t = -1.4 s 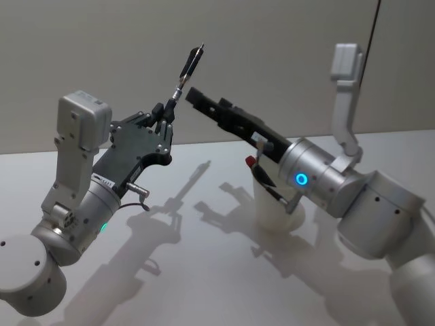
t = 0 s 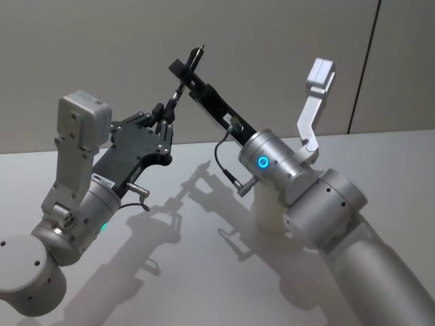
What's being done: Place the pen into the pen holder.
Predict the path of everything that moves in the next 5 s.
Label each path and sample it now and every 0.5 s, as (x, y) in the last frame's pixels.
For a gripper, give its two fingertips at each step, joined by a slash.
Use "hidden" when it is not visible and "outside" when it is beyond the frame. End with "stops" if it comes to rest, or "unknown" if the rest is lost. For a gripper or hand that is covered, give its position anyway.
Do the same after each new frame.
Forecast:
black ballpoint pen: (179, 90) (179, 90) (179, 89) (179, 89) (179, 89) (179, 89) (180, 88) (189, 72) (214, 49) (243, 54) (271, 59)
robot's left gripper: (164, 110)/(170, 113) (164, 110)/(170, 113) (164, 110)/(170, 113) (164, 110)/(170, 113) (164, 110)/(170, 113) (164, 110)/(170, 113) (161, 107)/(176, 114) (151, 101)/(187, 118) (138, 98)/(185, 119) (98, 85)/(148, 103) (72, 75)/(125, 93)
robot's right gripper: (175, 62)/(195, 87) (174, 50)/(193, 76) (169, 50)/(189, 75) (168, 50)/(185, 73) (172, 57)/(180, 67) (176, 61)/(179, 65) (176, 61)/(179, 65) (182, 48)/(185, 52) outside/(221, 0) outside (267, 17)/(273, 18)

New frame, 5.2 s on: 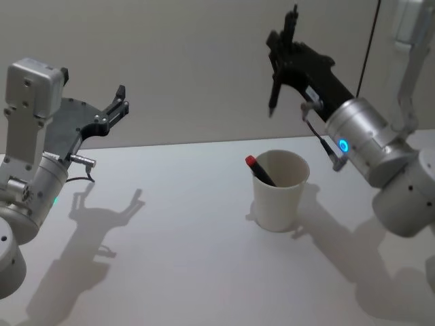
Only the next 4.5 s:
black ballpoint pen: (283, 60) (291, 87) (299, 114) (302, 142) (286, 171) (283, 179) stops
white cup pen holder: (279, 190) (283, 190) (288, 189) stops
black marker with red end: (270, 187) (274, 186) (279, 185) (282, 183) stops
robot's left gripper: (68, 74)/(121, 92) (63, 72)/(117, 90) (61, 71)/(115, 89) (61, 71)/(115, 89) (61, 71)/(115, 89) (61, 71)/(115, 89) (61, 71)/(115, 89) (99, 84)/(149, 103) (170, 110)/(215, 132) (180, 114)/(224, 137)
robot's right gripper: (273, 35)/(280, 34) (287, 77)/(293, 75) (292, 118)/(299, 115) (286, 104)/(294, 100) (271, 99)/(299, 84) (273, 96)/(321, 70) (344, 70)/(398, 50) (412, 52)/outside (363, 112)/(414, 98) (335, 150)/(381, 136)

